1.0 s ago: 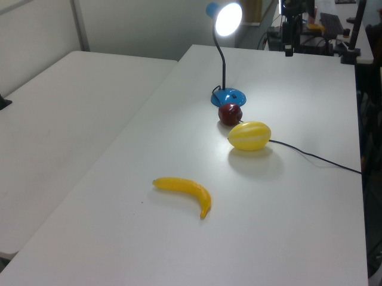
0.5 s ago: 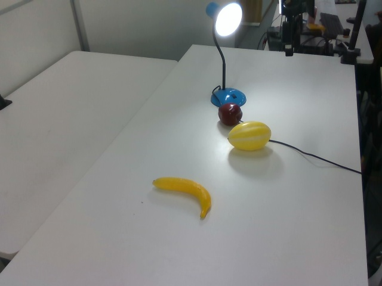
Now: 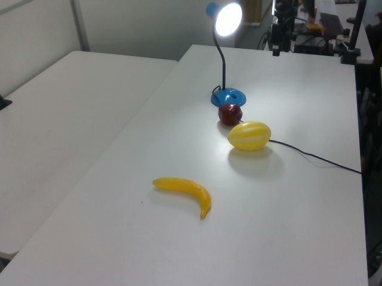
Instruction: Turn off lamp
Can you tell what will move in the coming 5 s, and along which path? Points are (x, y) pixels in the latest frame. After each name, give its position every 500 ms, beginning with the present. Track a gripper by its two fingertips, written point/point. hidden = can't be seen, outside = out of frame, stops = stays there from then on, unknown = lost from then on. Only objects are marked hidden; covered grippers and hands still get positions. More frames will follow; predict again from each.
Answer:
gripper: (286, 47)/(277, 55) (265, 57)/(263, 58) (254, 71)/(254, 71) (246, 79)/(246, 79) (239, 86)/(239, 86) (238, 90)/(238, 90) (237, 96)/(237, 96) stops

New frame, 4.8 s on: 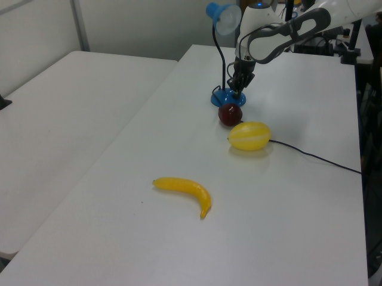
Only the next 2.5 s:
gripper: (237, 98)/(236, 98) (237, 98)/(236, 98) (243, 92)/(242, 92) (253, 86)/(253, 86) (280, 67)/(278, 70) (287, 53)/(280, 62)

